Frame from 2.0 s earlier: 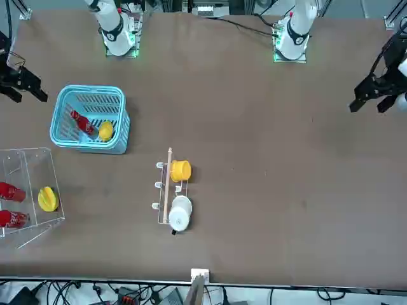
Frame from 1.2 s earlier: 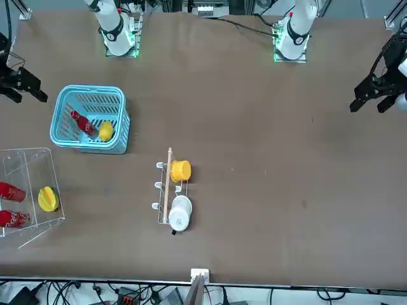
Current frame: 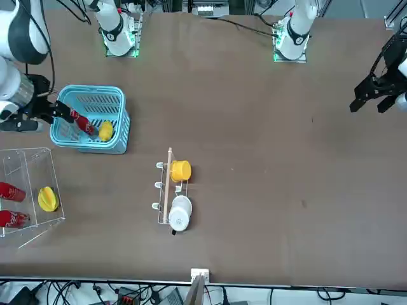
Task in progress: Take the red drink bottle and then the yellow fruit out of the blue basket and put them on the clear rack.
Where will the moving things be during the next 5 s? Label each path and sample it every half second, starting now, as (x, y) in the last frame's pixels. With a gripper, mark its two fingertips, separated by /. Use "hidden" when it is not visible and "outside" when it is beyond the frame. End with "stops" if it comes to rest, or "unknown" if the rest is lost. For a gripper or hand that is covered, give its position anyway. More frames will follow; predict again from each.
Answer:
red drink bottle: (84, 124) (84, 124) (84, 124) (84, 124) (84, 124) (84, 124) (84, 124) (79, 122) (62, 118) (46, 132) (31, 147)
left gripper: (72, 121)/(52, 123) (76, 118)/(57, 120) (82, 117)/(64, 119) (84, 116)/(67, 118) (84, 116)/(69, 119) (83, 118)/(71, 120) (81, 118)/(74, 120) (74, 114)/(66, 116) (54, 108)/(46, 111) (40, 123)/(30, 127) (26, 137)/(14, 143)

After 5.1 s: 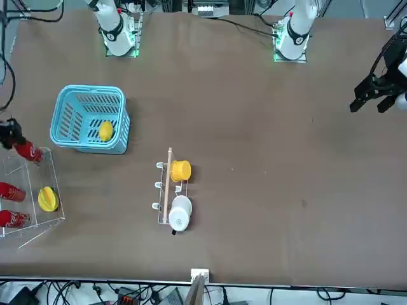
red drink bottle: (27, 151) (29, 161) (13, 154) (4, 157) (3, 159) (4, 159) (5, 158) (6, 158) (7, 160) stops
left gripper: (22, 141)/(10, 147) (24, 151)/(13, 158) (8, 143)/(0, 148) outside outside outside outside outside outside outside (26, 133)/(1, 141)

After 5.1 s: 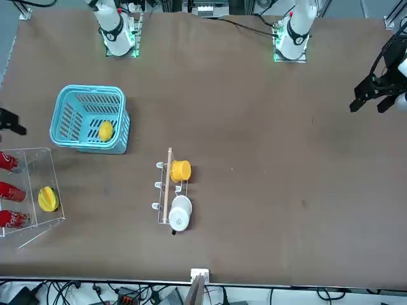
left gripper: (26, 133)/(1, 141) (62, 130)/(39, 133) (87, 127)/(67, 129) (100, 128)/(82, 130) (108, 131)/(91, 132) (112, 132)/(94, 134) (113, 133)/(96, 134) stops

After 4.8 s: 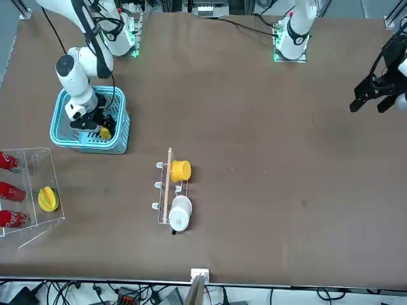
yellow lemon: (106, 131) (106, 131) (106, 131) (99, 127) (87, 123) (73, 125) (59, 132) (45, 140) hidden hidden hidden
left gripper: (113, 134)/(99, 134) (113, 134)/(99, 134) (113, 134)/(99, 134) (107, 130)/(91, 130) (96, 124)/(79, 125) (83, 126)/(65, 128) (70, 134)/(52, 137) (56, 142)/(38, 146) (54, 148)/(37, 154) (52, 155)/(36, 162) (50, 162)/(36, 170)

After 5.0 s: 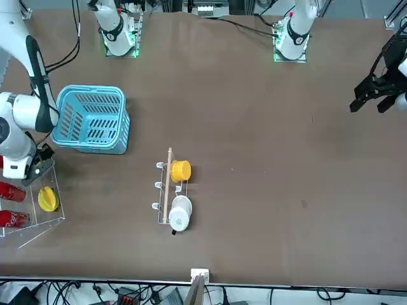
left gripper: (50, 162)/(36, 170) (51, 163)/(36, 172) (51, 163)/(36, 172) (52, 163)/(35, 173) (51, 161)/(32, 172) (51, 150)/(29, 159) (50, 135)/(27, 142) (50, 121)/(24, 125) (51, 108)/(26, 111) (55, 96)/(29, 97) (58, 87)/(32, 86)

